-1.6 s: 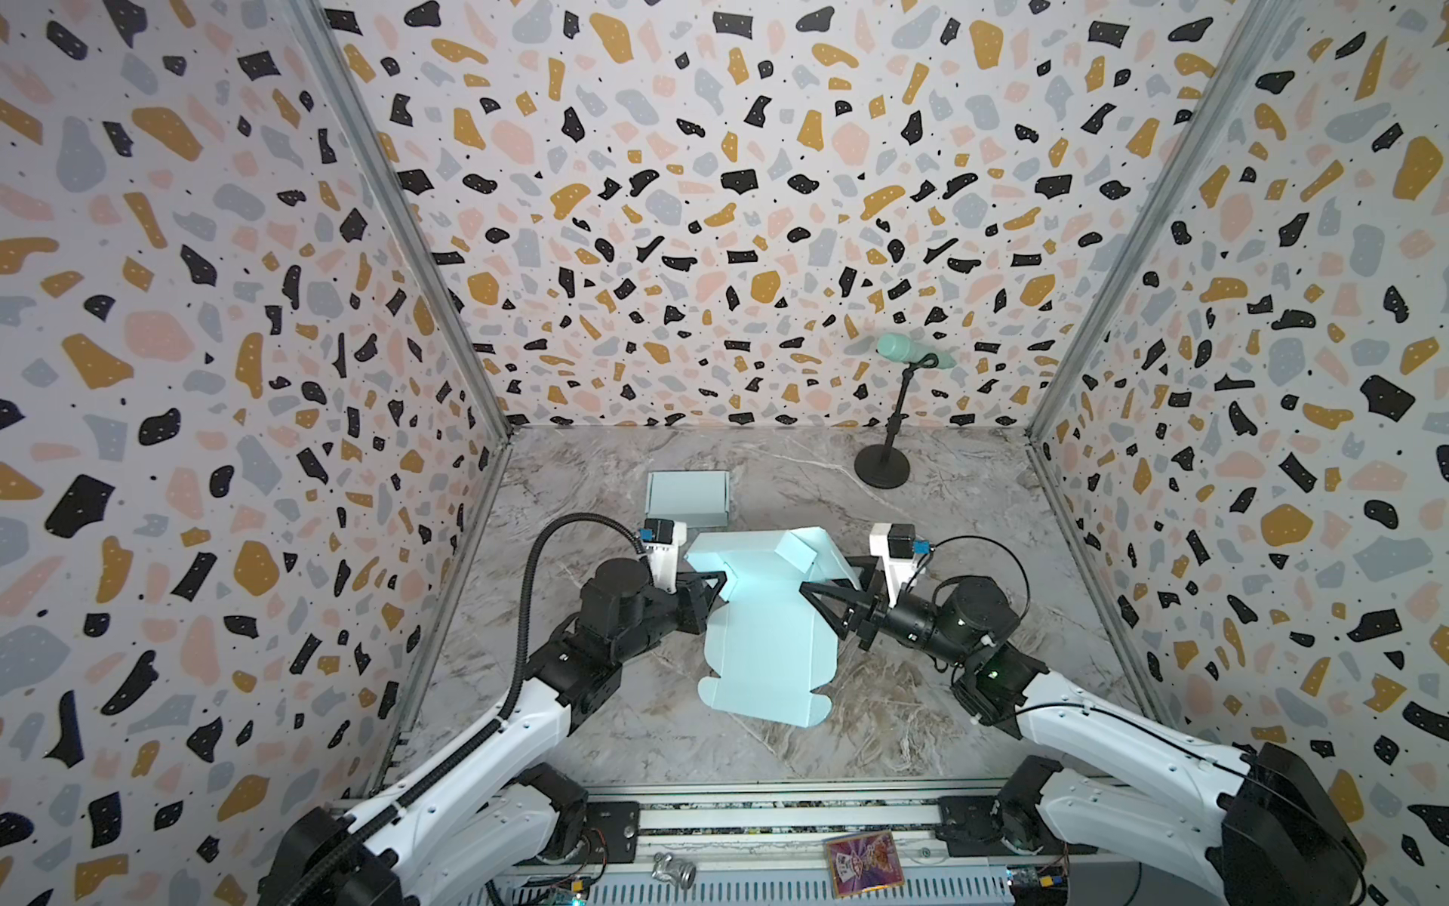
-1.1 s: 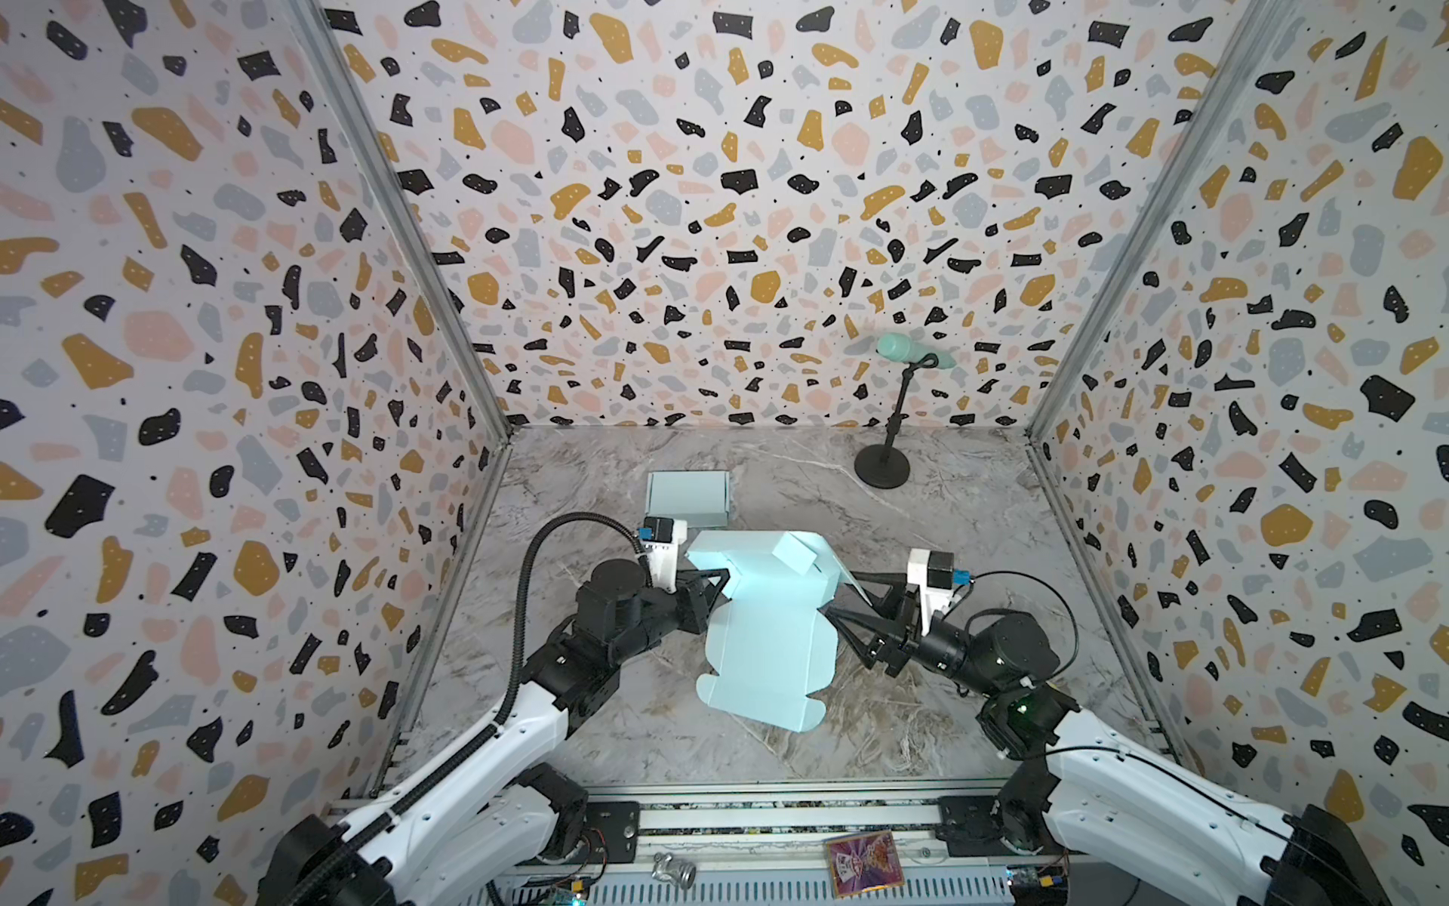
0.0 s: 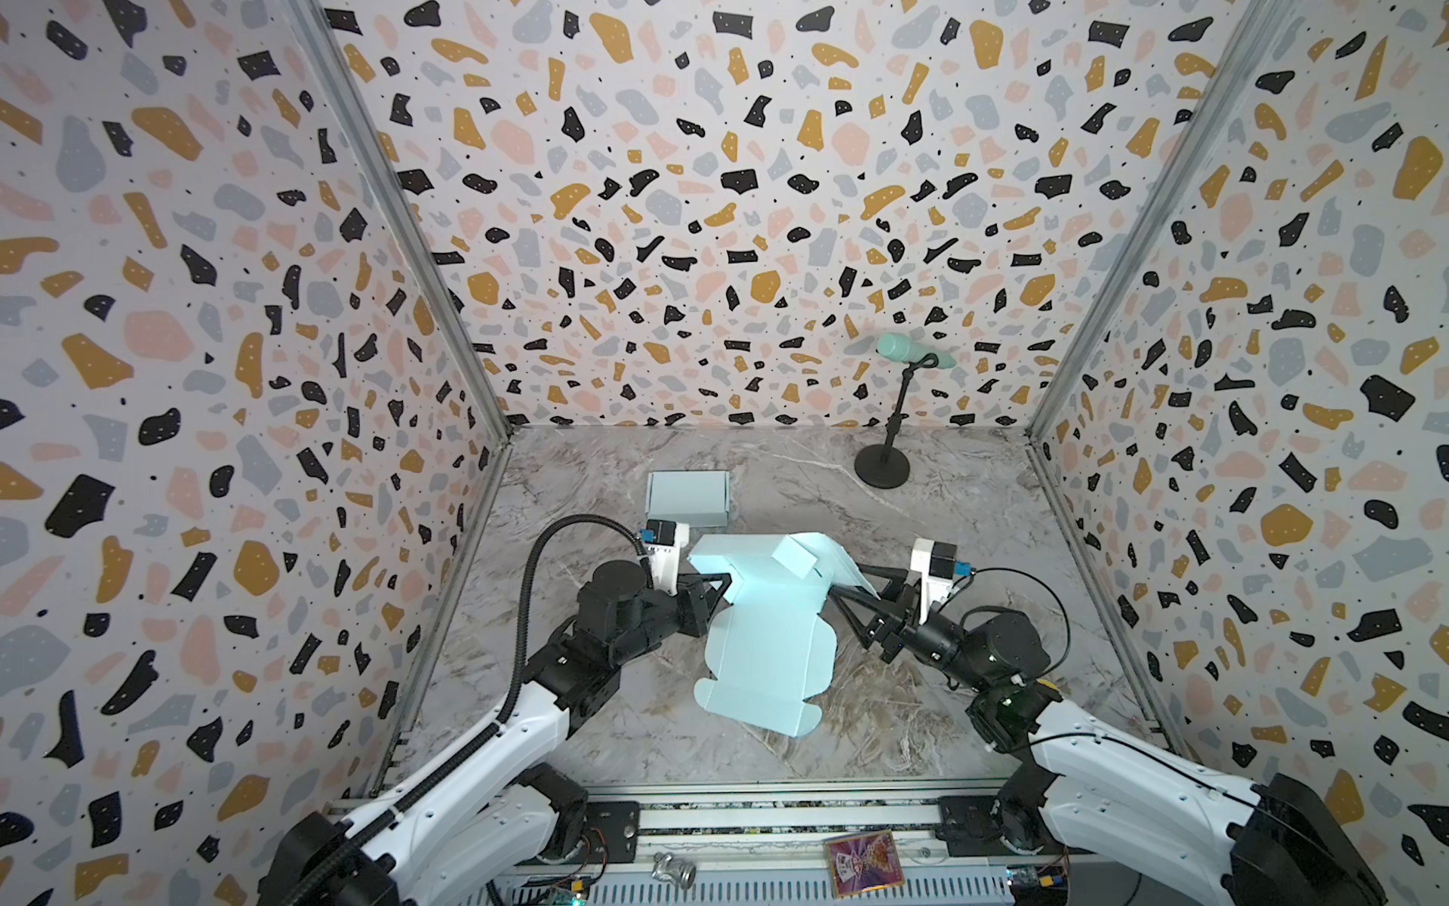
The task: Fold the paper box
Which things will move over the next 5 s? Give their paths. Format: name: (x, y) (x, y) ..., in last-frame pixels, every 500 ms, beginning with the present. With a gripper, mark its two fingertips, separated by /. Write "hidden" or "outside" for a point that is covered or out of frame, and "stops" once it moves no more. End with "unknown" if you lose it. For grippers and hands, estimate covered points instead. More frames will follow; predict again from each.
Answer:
light blue paper box: (770, 621) (767, 618) (763, 618) (756, 622) (750, 625) (745, 625) (740, 624) (732, 622) (722, 620) stops
robot's left gripper: (726, 578)/(730, 578) (723, 577)/(727, 578) (719, 579)/(723, 580) (707, 574)/(711, 575) (708, 579)/(712, 580) (710, 582)/(713, 583) (705, 581)/(709, 582) (692, 590)/(696, 590) (684, 598)/(688, 598) stops
robot's right gripper: (832, 589)/(844, 568) (813, 575)/(826, 560) (809, 583)/(825, 566) (850, 586)/(874, 555) (851, 581)/(868, 553) (815, 595)/(824, 573) (783, 591)/(792, 574) (759, 573)/(778, 561) (749, 567)/(764, 560) stops

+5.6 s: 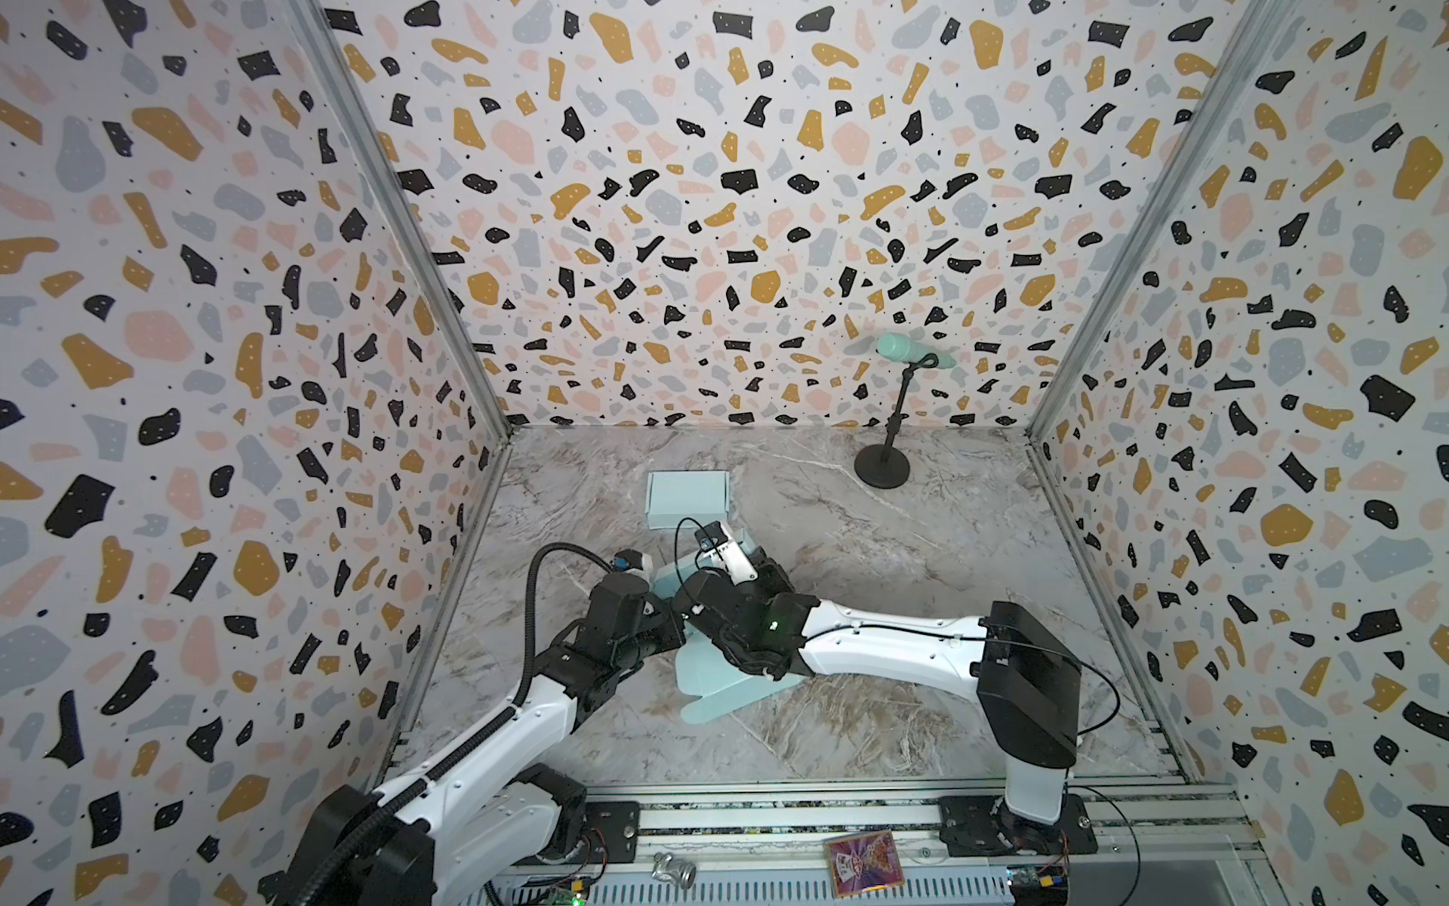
light blue paper box: (716, 632) (729, 632) (754, 650) (759, 659) (760, 659) (761, 659) (758, 665) (747, 672) (747, 671) (755, 657) (764, 641)
robot's left gripper: (682, 612)/(686, 611) (693, 603)/(697, 602) (711, 606)/(715, 607) (737, 606)/(741, 608) (734, 602)/(738, 604) (728, 613)/(737, 617) (728, 614)/(735, 617) (731, 612)/(736, 615) (724, 611)/(735, 616) (715, 615)/(732, 622) (691, 628)/(723, 633)
robot's right gripper: (746, 558)/(758, 552) (745, 596)/(782, 579) (802, 540)/(847, 517) (772, 594)/(803, 561) (776, 616)/(803, 588) (777, 618)/(801, 594) (778, 615)/(799, 596) (764, 636)/(783, 619) (769, 640)/(788, 624) (776, 624)/(797, 610) (786, 607)/(806, 598)

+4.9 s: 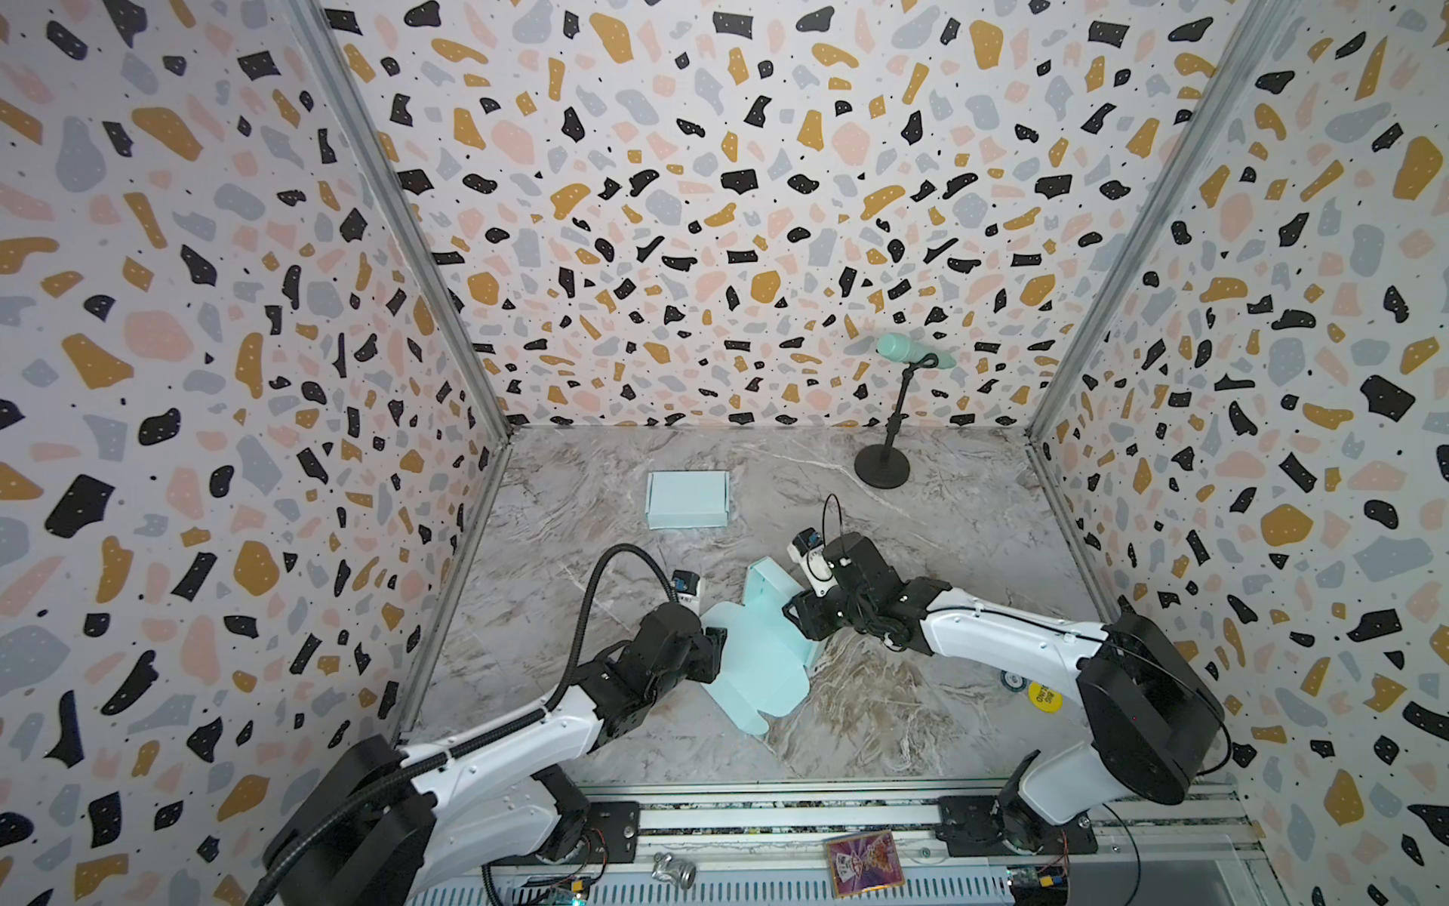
light blue paper box: (763, 643) (772, 627) (777, 623) (777, 623) (777, 626) (777, 629) (773, 610) (765, 606) (767, 631) stops
robot's left gripper: (696, 627)/(724, 632) (682, 633)/(729, 631) (695, 638)/(735, 630) (715, 642)/(738, 633) (723, 636)/(729, 633) (720, 630)/(721, 629) (724, 587)/(726, 587) (732, 572)/(733, 573) (746, 589)/(747, 591) stops
robot's right gripper: (784, 609)/(804, 599) (804, 609)/(822, 604) (814, 606)/(830, 604) (816, 606)/(831, 604) (813, 603)/(834, 600) (815, 600)/(844, 591) (841, 586)/(873, 559) (805, 570)/(824, 525) (777, 588)/(783, 542) (775, 584)/(778, 559) (776, 577)/(777, 565)

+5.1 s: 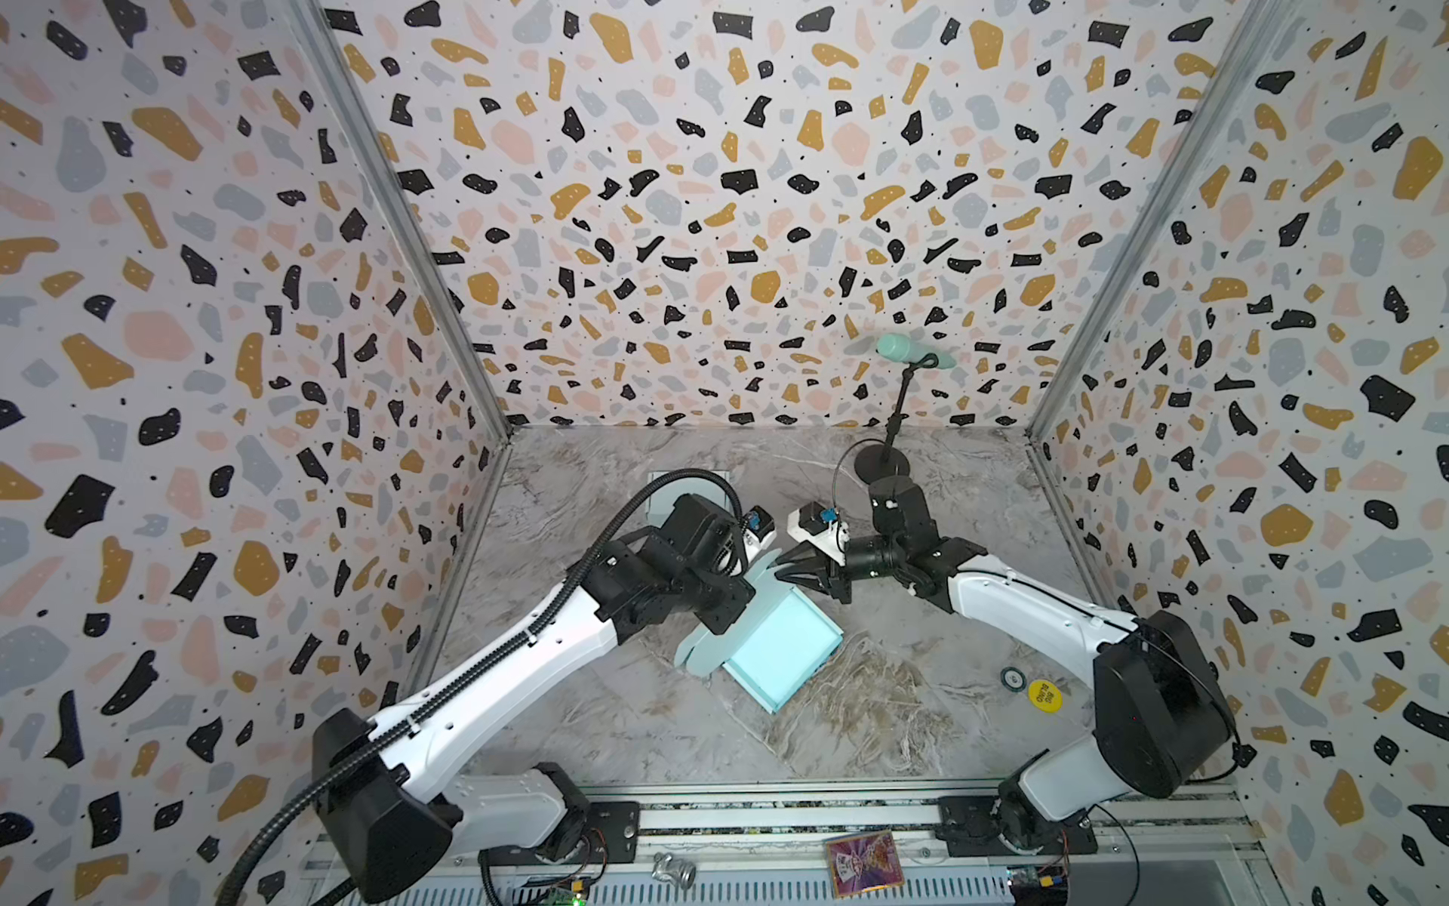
light blue paper box: (761, 636) (756, 632) (770, 623) (770, 617) (765, 618) (768, 616) (769, 614) (766, 590) stops
robot's left gripper: (741, 587)/(743, 589) (704, 573)/(744, 598) (680, 593)/(723, 602) (691, 594)/(721, 596) (702, 583)/(719, 585) (707, 587)/(714, 588) (714, 591)/(716, 591) (717, 567)/(718, 567) stops
robot's right gripper: (776, 576)/(777, 565) (784, 581)/(784, 580) (808, 577)/(808, 576) (815, 583)/(816, 581) (815, 581)/(816, 578) (817, 580)/(818, 578) (814, 575)/(815, 573) (804, 550)/(809, 548) (812, 546)/(819, 544) stops

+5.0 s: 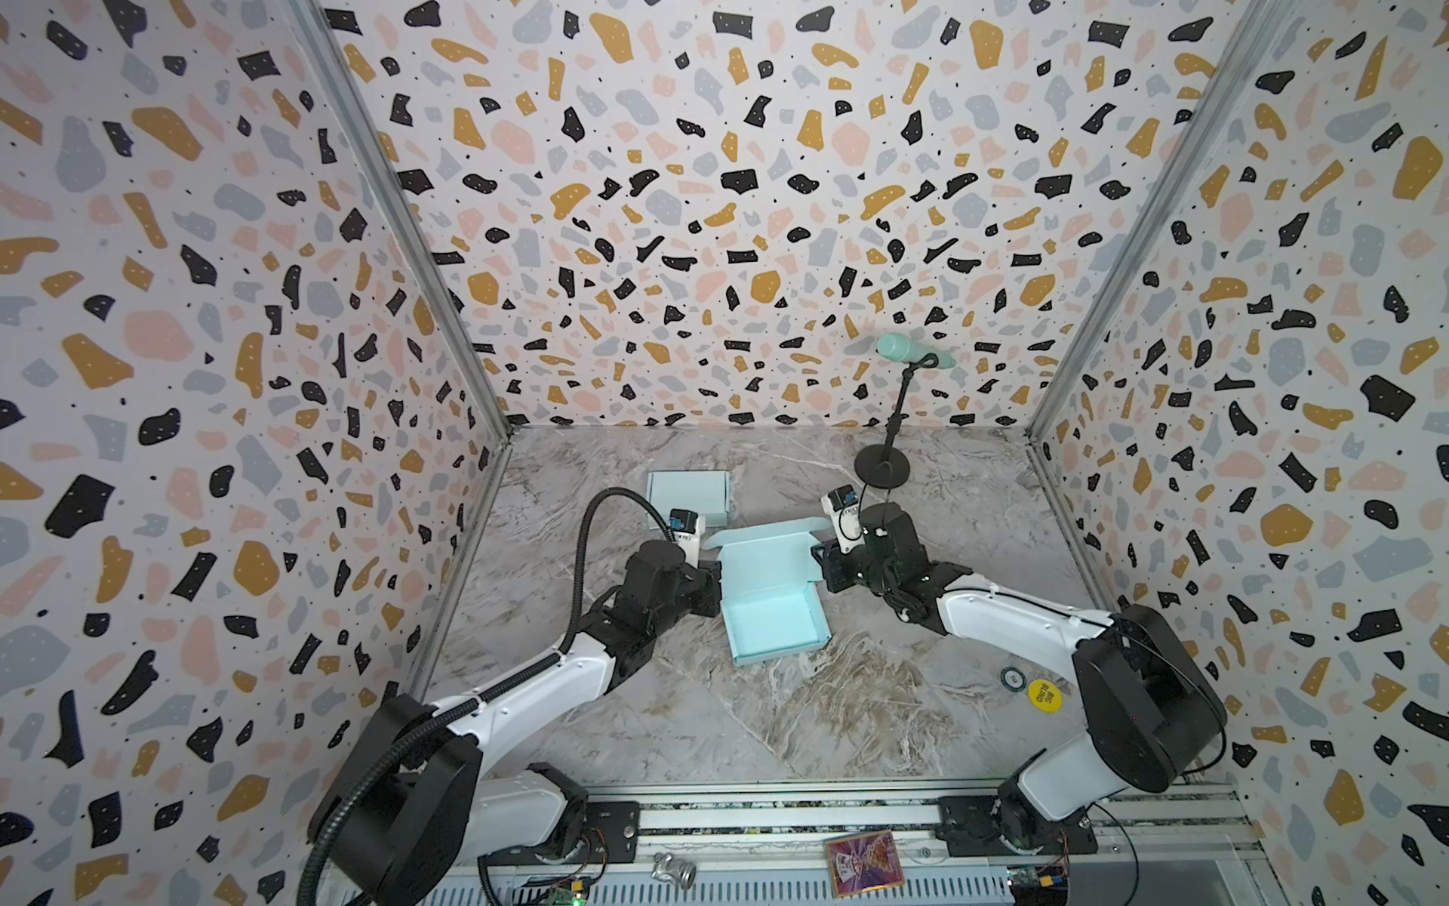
light blue paper box: (770, 589) (768, 587) (768, 584) (760, 593) (754, 602) (744, 616) (737, 625) (734, 631) (739, 628) (748, 626) (755, 627)
robot's left gripper: (717, 564)/(718, 564) (717, 564)/(718, 565) (720, 562)/(721, 562) (715, 556)/(716, 557) (709, 584)/(710, 584) (696, 595)/(697, 595) (693, 610)/(694, 610) (691, 620)/(692, 620) (696, 632)/(697, 632) (702, 636)/(703, 636) (716, 636)/(722, 637)
robot's right gripper: (815, 549)/(822, 546) (812, 548)/(816, 547) (803, 550)/(807, 548) (796, 562)/(800, 560) (791, 572)/(796, 570) (778, 593)/(784, 590) (775, 602)/(780, 600) (772, 618)/(777, 615) (777, 641)/(786, 636) (792, 654)/(819, 639) (778, 597)/(810, 585)

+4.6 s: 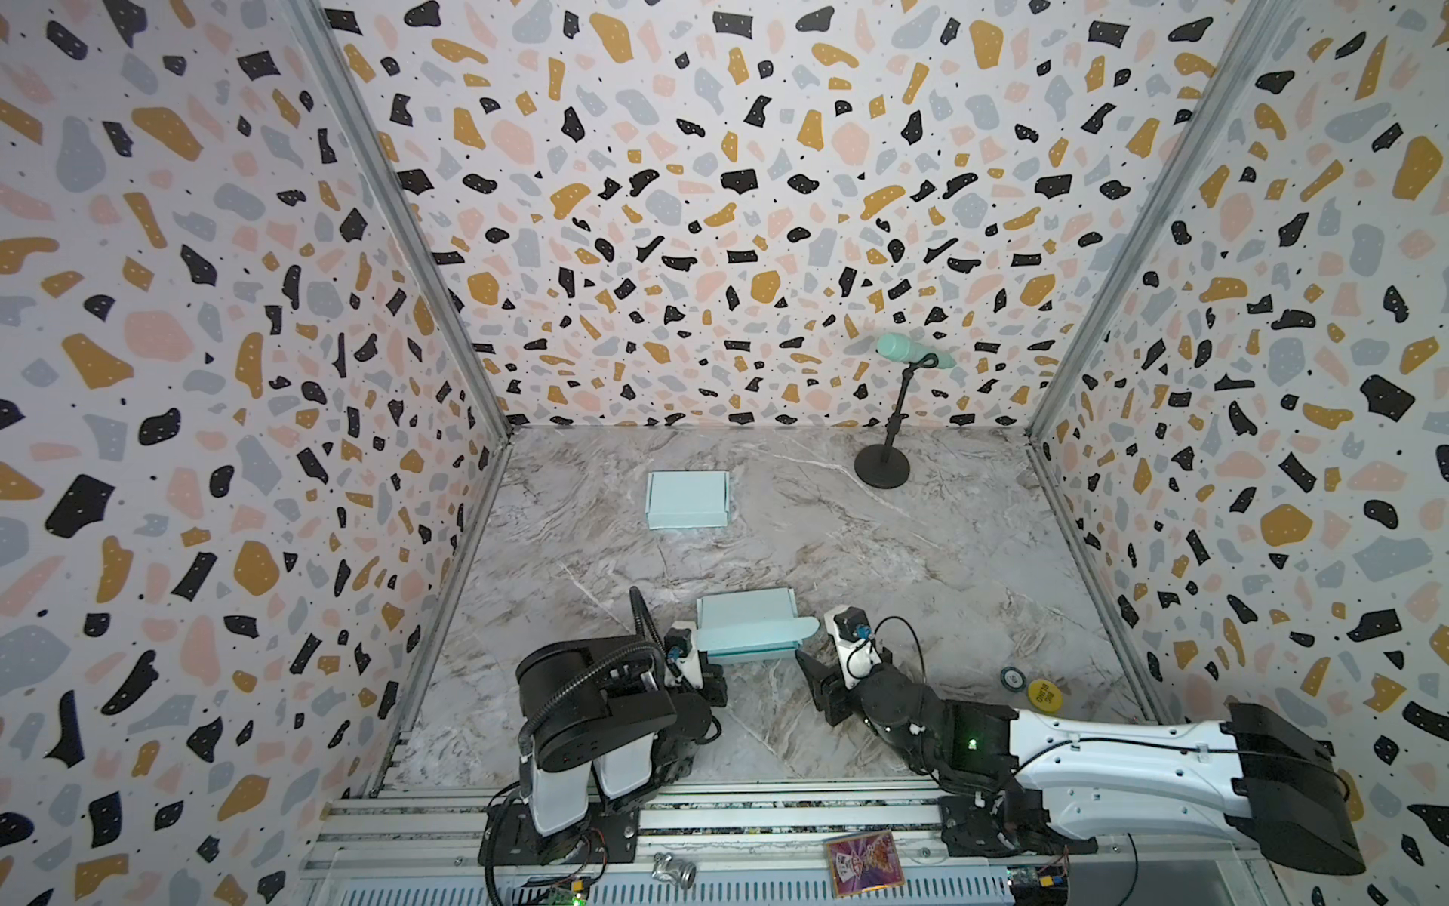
robot's left gripper: (704, 635)/(705, 636) (717, 638)/(726, 639) (726, 649)/(749, 657) (743, 682)/(784, 713) (708, 626)/(753, 635) (702, 628)/(745, 632) (707, 626)/(748, 631) stops
robot's right gripper: (797, 650)/(827, 634) (772, 602)/(804, 590) (778, 616)/(807, 604) (781, 629)/(808, 617) (785, 638)/(811, 626) (783, 639)/(809, 627) (781, 638)/(807, 626) (790, 613)/(820, 600) (799, 621)/(828, 609) (801, 628)/(828, 616) (801, 631)/(828, 620)

